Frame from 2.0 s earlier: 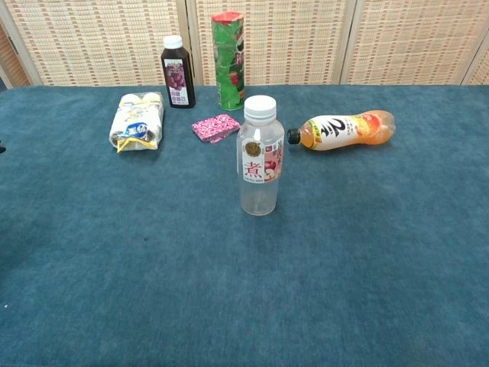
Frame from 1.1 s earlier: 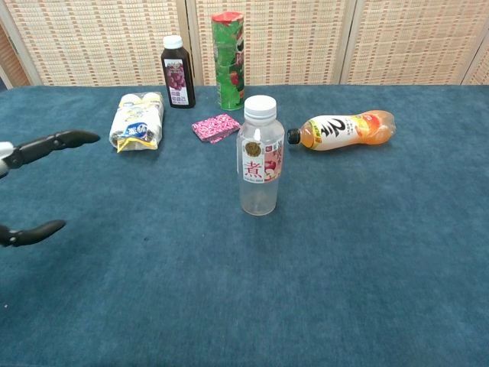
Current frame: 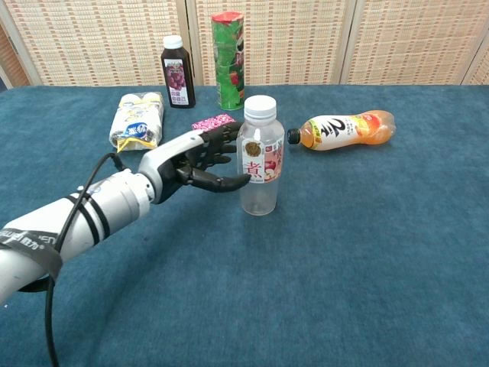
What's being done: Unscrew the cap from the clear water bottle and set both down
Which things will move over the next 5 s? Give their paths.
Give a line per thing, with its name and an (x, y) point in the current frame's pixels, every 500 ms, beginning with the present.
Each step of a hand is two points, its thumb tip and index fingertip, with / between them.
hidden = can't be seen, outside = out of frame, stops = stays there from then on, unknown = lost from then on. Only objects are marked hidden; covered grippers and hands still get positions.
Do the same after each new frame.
clear plastic water bottle: (260, 163) (270, 164) (267, 153) (274, 169) (281, 159) (280, 159) (276, 158) (270, 155) (272, 154) (276, 157) (282, 158)
white bottle cap: (260, 106) (283, 109) (272, 91) (282, 106) (290, 87) (296, 90) (308, 97) (298, 92) (295, 88) (293, 88) (289, 87)
left robot hand: (251, 177)/(251, 131) (279, 170)/(274, 135) (277, 157)/(272, 125) (284, 174)/(278, 137) (293, 161)/(284, 126) (293, 162)/(285, 125) (291, 163)/(284, 126) (284, 161)/(278, 125) (285, 158)/(278, 123) (290, 159)/(282, 124) (295, 160)/(285, 126)
right robot hand: outside outside outside (433, 108)/(376, 44) (294, 109)/(261, 70) (270, 100)/(247, 72) (283, 93)/(259, 74) (295, 93)/(267, 72) (307, 94)/(280, 75) (304, 97)/(279, 78) (300, 96)/(275, 77)

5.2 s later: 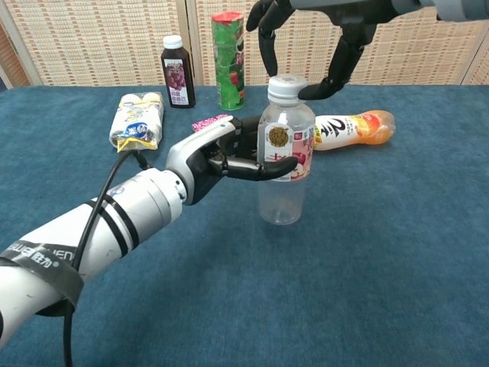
white bottle cap: (287, 86) (287, 92) (287, 93) (288, 91) (295, 94) (302, 93) (305, 97) (298, 99) (296, 100) (308, 100) (309, 101)
left robot hand: (297, 160)/(287, 126) (301, 164)/(289, 128) (300, 165)/(289, 127) (299, 164)/(289, 125) (301, 167)/(292, 126) (306, 167)/(296, 125) (306, 171)/(297, 126) (307, 169)/(295, 126) (306, 167)/(294, 127) (305, 172)/(295, 136) (305, 173)/(295, 137)
right robot hand: (298, 96)/(274, 76) (302, 92)/(287, 83) (317, 86)/(303, 60) (331, 85)/(297, 38) (333, 84)/(302, 83) (330, 82)/(301, 76) (319, 89)/(296, 86) (308, 93)/(284, 89) (305, 95)/(281, 90) (309, 96)/(296, 96) (319, 88)/(283, 76)

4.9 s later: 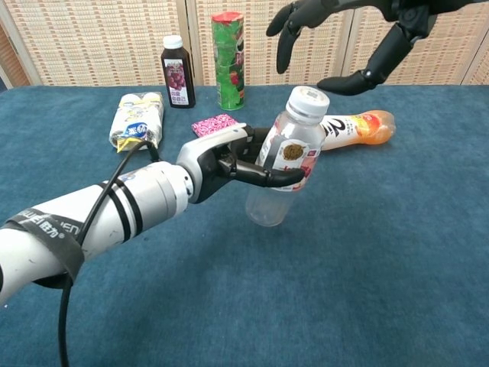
clear plastic water bottle: (286, 166) (285, 166) (285, 167) (284, 167) (282, 167) (278, 161) (261, 151) (236, 147) (223, 166) (216, 166) (207, 168)
white bottle cap: (309, 101) (309, 102) (311, 101) (311, 101) (313, 101) (344, 164) (360, 207) (356, 210) stops
left robot hand: (305, 173)/(295, 137) (304, 173)/(294, 137) (304, 173)/(294, 138) (303, 174)/(293, 139) (302, 175)/(292, 139) (298, 171)/(288, 136) (279, 159)/(268, 129) (254, 152)/(241, 126) (239, 176)/(226, 144) (232, 181)/(218, 142) (222, 180)/(207, 132)
right robot hand: (317, 84)/(280, 73) (328, 103)/(294, 92) (322, 107)/(287, 96) (327, 107)/(286, 88) (336, 110)/(293, 85) (334, 114)/(291, 89) (378, 102)/(338, 56) (445, 91)/(410, 20) (482, 104)/(439, 28) (486, 108)/(442, 30) (487, 107)/(448, 28)

